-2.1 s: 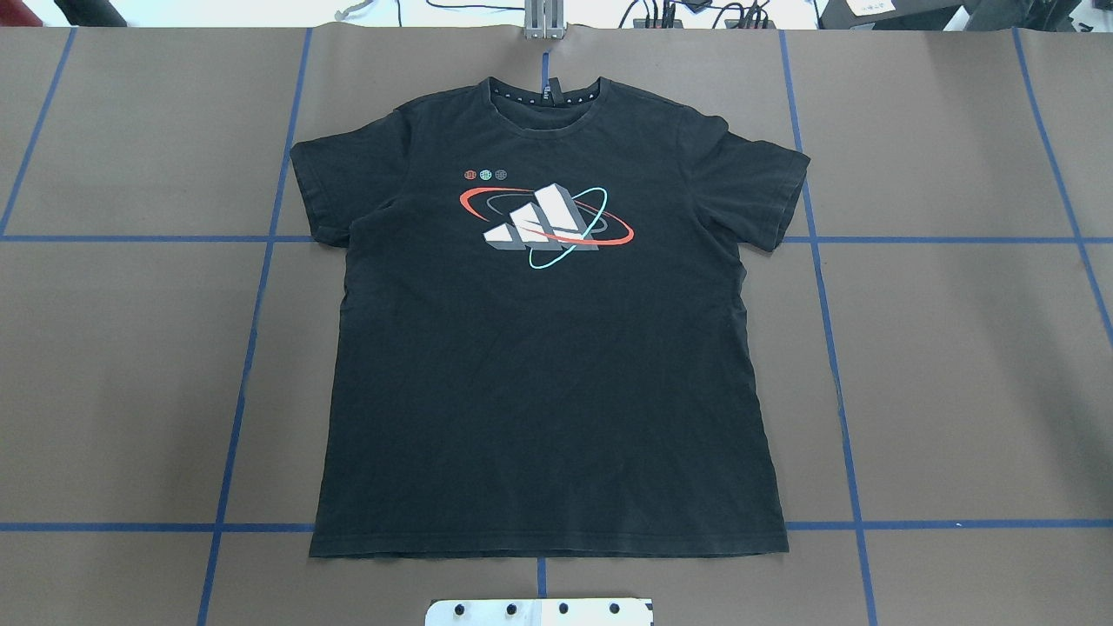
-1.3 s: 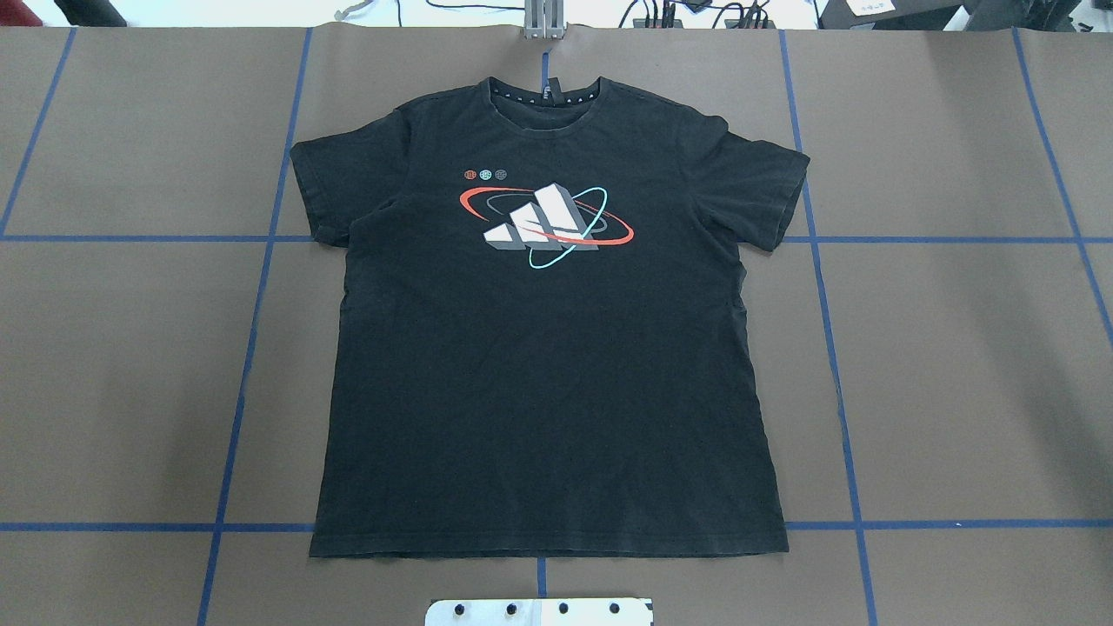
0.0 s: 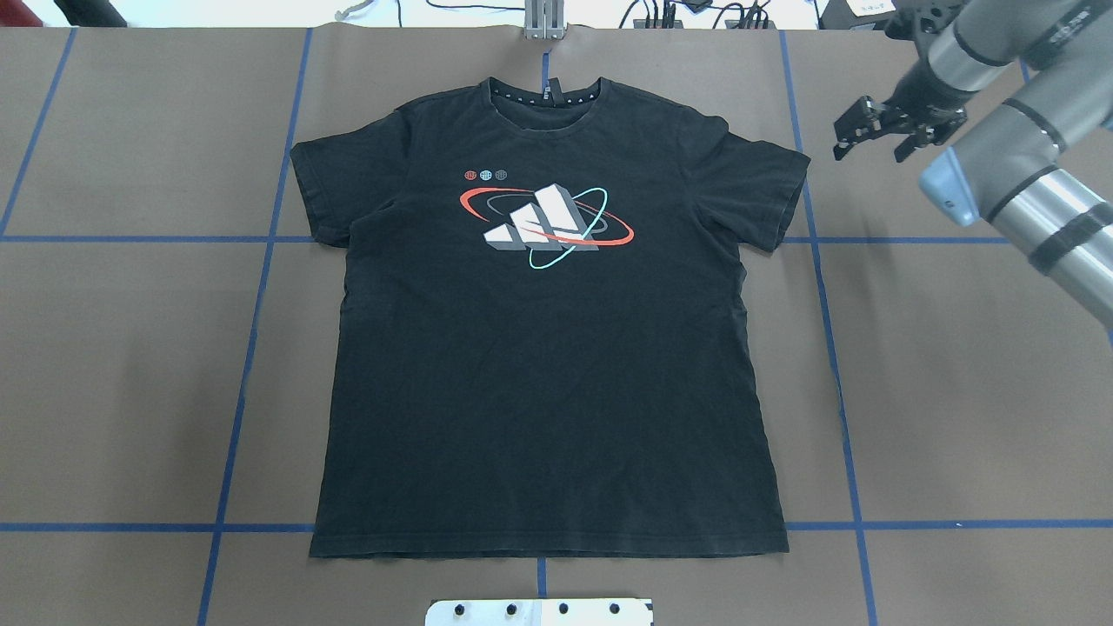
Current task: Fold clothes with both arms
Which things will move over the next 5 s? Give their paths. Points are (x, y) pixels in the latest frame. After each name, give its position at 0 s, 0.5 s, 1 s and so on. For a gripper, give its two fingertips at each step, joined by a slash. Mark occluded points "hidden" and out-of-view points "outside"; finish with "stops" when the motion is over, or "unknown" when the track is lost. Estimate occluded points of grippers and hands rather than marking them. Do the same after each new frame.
robot's right gripper: (839, 158)/(895, 159) (809, 146)/(859, 143) (793, 147)/(836, 141) (788, 158)/(825, 152) (793, 160)/(811, 157) (789, 151)/(789, 151) (741, 144)/(742, 144) (669, 152)/(669, 152) (640, 161)/(640, 161) (623, 171)/(623, 171) (607, 168)/(625, 171)

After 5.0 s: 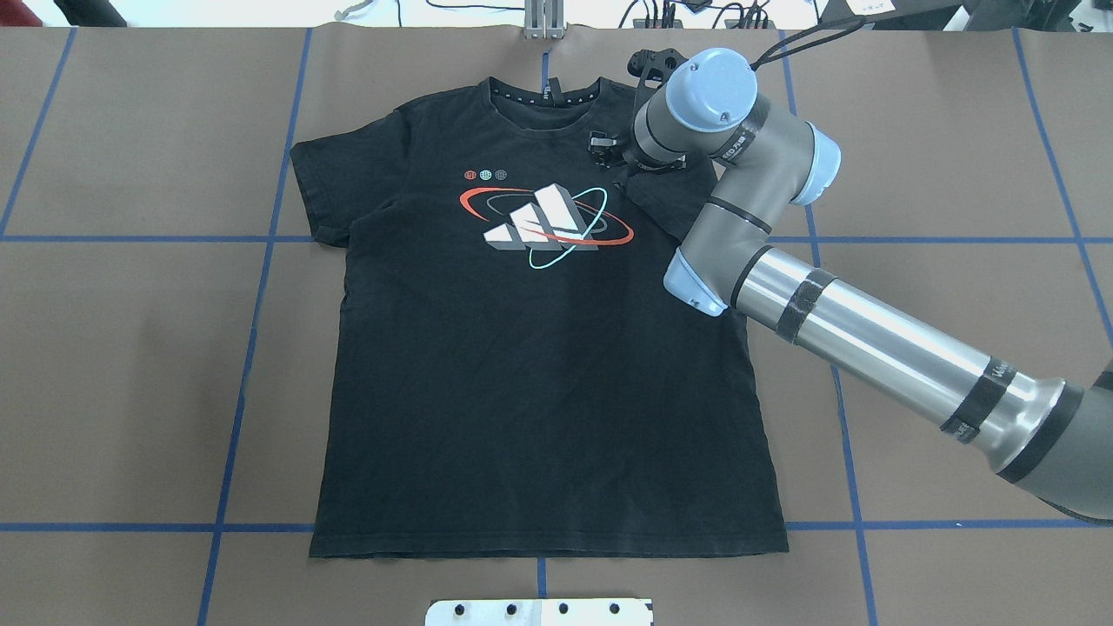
robot's left gripper: outside (65, 126)/(114, 143) (199, 138)/(242, 153) (244, 133)/(283, 147) (270, 139)/(299, 149) (281, 142)/(303, 150) (285, 147)/(307, 154) (291, 151)/(309, 157) (297, 153)/(301, 155) (278, 166)/(278, 166) (308, 153)/(309, 153)
robot's right gripper: (605, 166)/(625, 170) (602, 168)/(659, 181) (684, 177)/(740, 195) (697, 181)/(753, 199) stops

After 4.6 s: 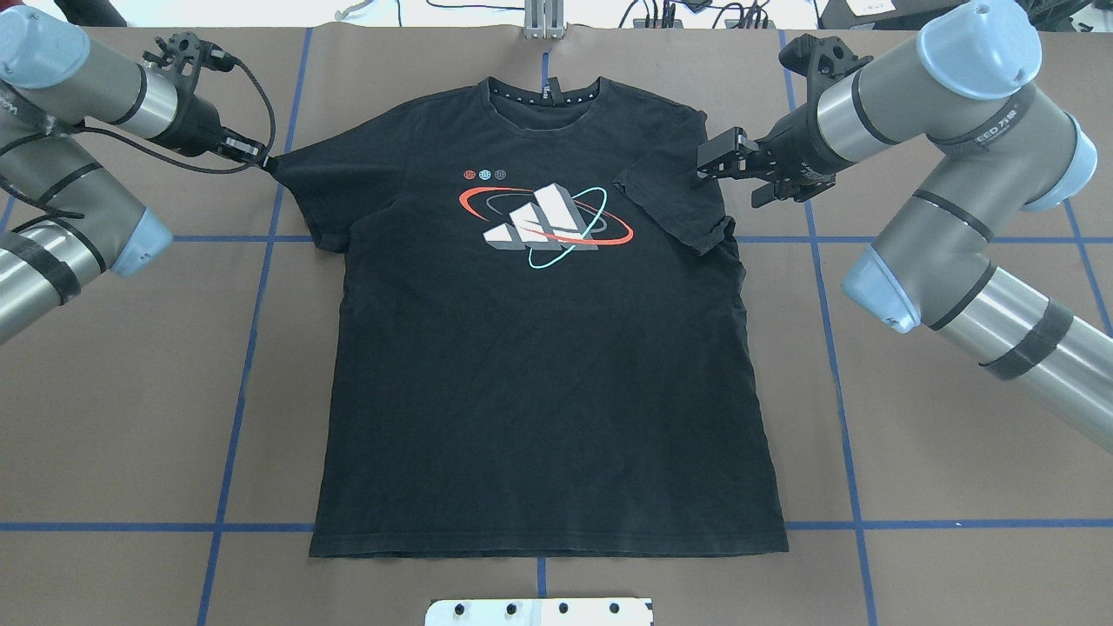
robot's left gripper: (277, 168)/(277, 168) (326, 147)/(326, 147) (417, 144)/(418, 144) (443, 139)/(443, 139) (440, 142)/(465, 139) (387, 198)/(437, 188) (360, 216)/(409, 202) (349, 213)/(399, 199) stops
robot's right gripper: (693, 184)/(749, 201) (693, 185)/(749, 202) (694, 186)/(750, 202) (694, 187)/(750, 204) (692, 188)/(749, 209) (677, 261)/(738, 293) (711, 379)/(770, 422) (746, 467)/(798, 514) (764, 520)/(807, 560) (772, 538)/(808, 571) (776, 548)/(793, 563)

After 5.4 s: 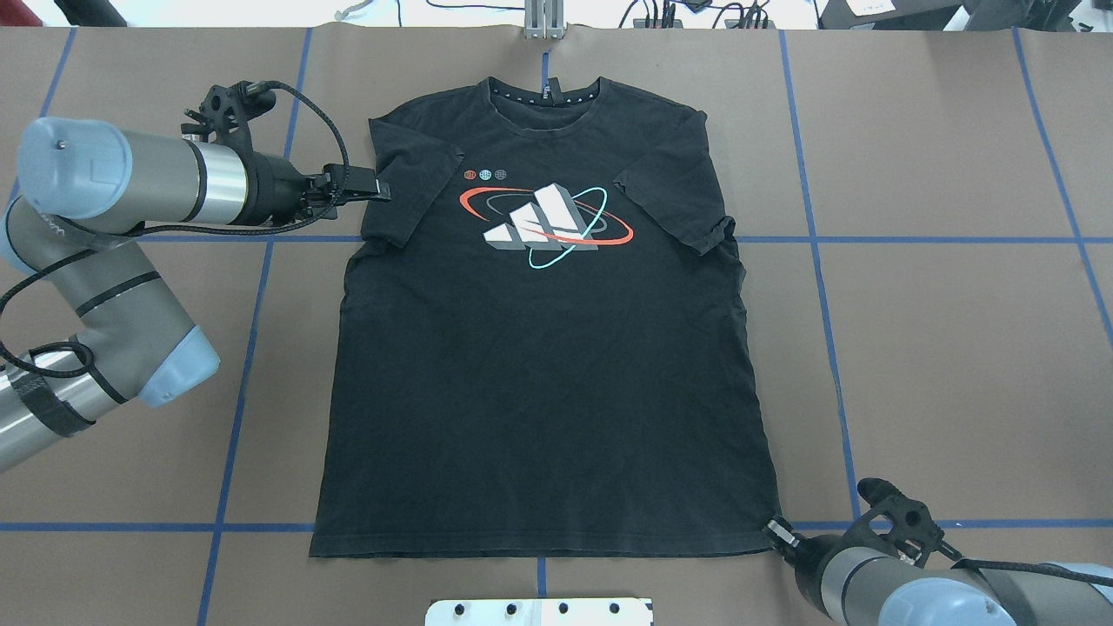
black printed T-shirt: (546, 337) (546, 337) (548, 341) (553, 350) (555, 351) (555, 351) (555, 351) (556, 352) (558, 343) (557, 288) (552, 243)
robot's left gripper: (340, 210)/(389, 194) (325, 257)/(372, 231) (274, 401)/(322, 370) (277, 534)/(327, 496) (287, 573)/(333, 537) (308, 574)/(331, 556) (320, 562)/(321, 562) (326, 568)/(327, 568) (326, 522)/(327, 521) (339, 331)/(340, 331) (323, 228)/(323, 227)
robot's right gripper: (780, 544)/(780, 544) (780, 543)/(780, 543) (790, 573)/(790, 573) (800, 586)/(800, 586) (802, 587)/(802, 587) (802, 586)/(802, 586) (804, 585)/(804, 585) (815, 586)/(815, 586) (820, 528)/(820, 528) (770, 376)/(770, 376) (771, 236)/(771, 236)

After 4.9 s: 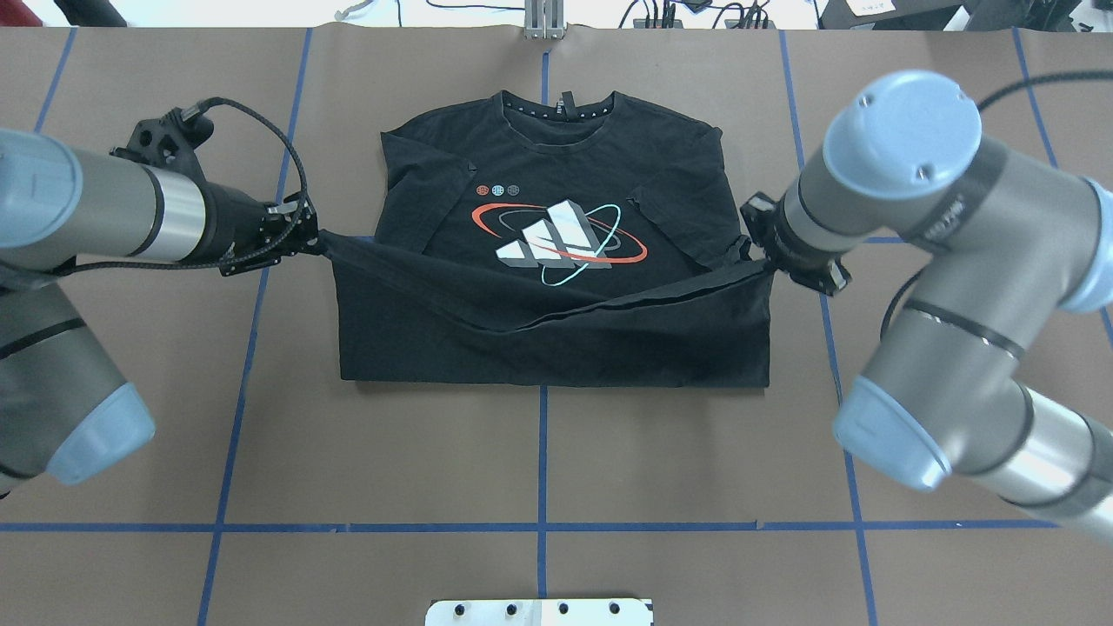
black printed T-shirt: (553, 247) (550, 229) (549, 219) (546, 213) stops
robot's left gripper: (323, 243)/(324, 243) (322, 188)/(323, 187) (325, 147)/(325, 147) (327, 125)/(327, 125) (333, 121)/(334, 121) (331, 121)/(331, 120) (331, 122)/(331, 122) (323, 121)/(333, 114) (311, 117)/(339, 96) (309, 108)/(337, 87) (307, 108)/(335, 88)
robot's right gripper: (771, 263)/(771, 263) (766, 172)/(766, 172) (772, 129)/(772, 129) (763, 114)/(763, 114) (748, 117)/(748, 117) (743, 128)/(743, 128) (745, 133)/(745, 133) (735, 127)/(738, 129) (709, 117)/(742, 141) (714, 206)/(750, 238) (727, 264)/(758, 304)

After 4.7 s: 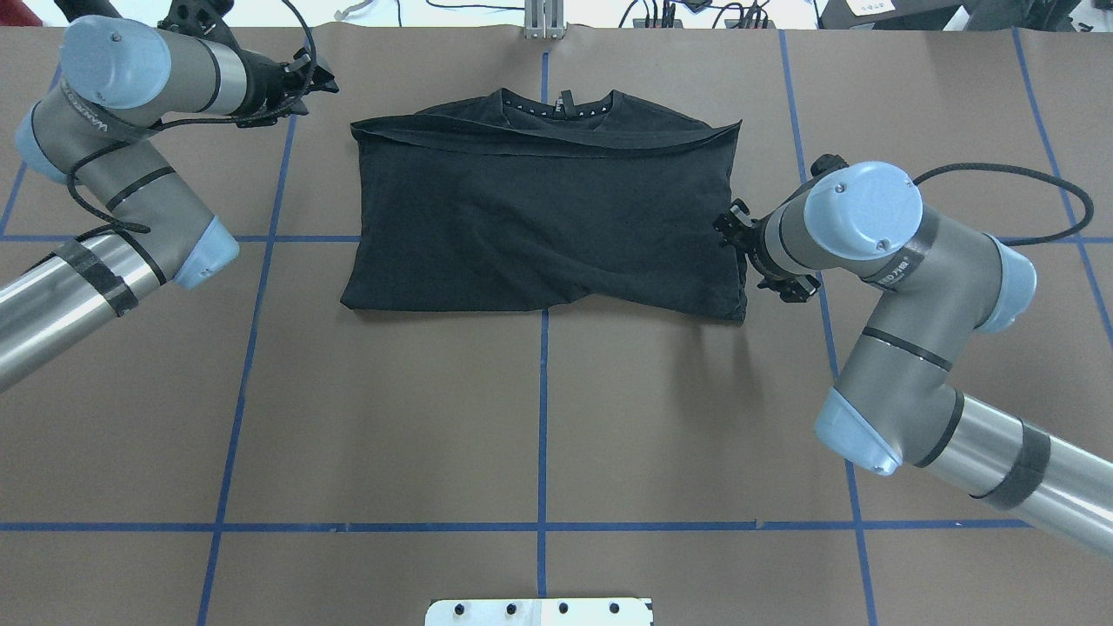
black printed T-shirt: (548, 207) (548, 207) (548, 207) (548, 207) (547, 206) (546, 205) (590, 261) (625, 322) (642, 370) (649, 388) (649, 388)
robot's left gripper: (308, 108)/(336, 88) (307, 109)/(336, 88) (306, 110)/(334, 90) (301, 114)/(329, 94) (294, 120)/(322, 100) (291, 122)/(319, 102) (290, 121)/(318, 101) (303, 124)/(331, 104) (337, 154)/(366, 128) (383, 284)/(418, 251) (406, 354)/(442, 325)
robot's right gripper: (724, 242)/(760, 280) (728, 279)/(756, 320) (717, 296)/(746, 335) (717, 295)/(742, 328) (727, 301)/(728, 303) (733, 293)/(733, 294) (772, 380)/(772, 380) (756, 596)/(762, 601) (726, 618)/outside (692, 394)/(745, 461) (692, 308)/(744, 370)

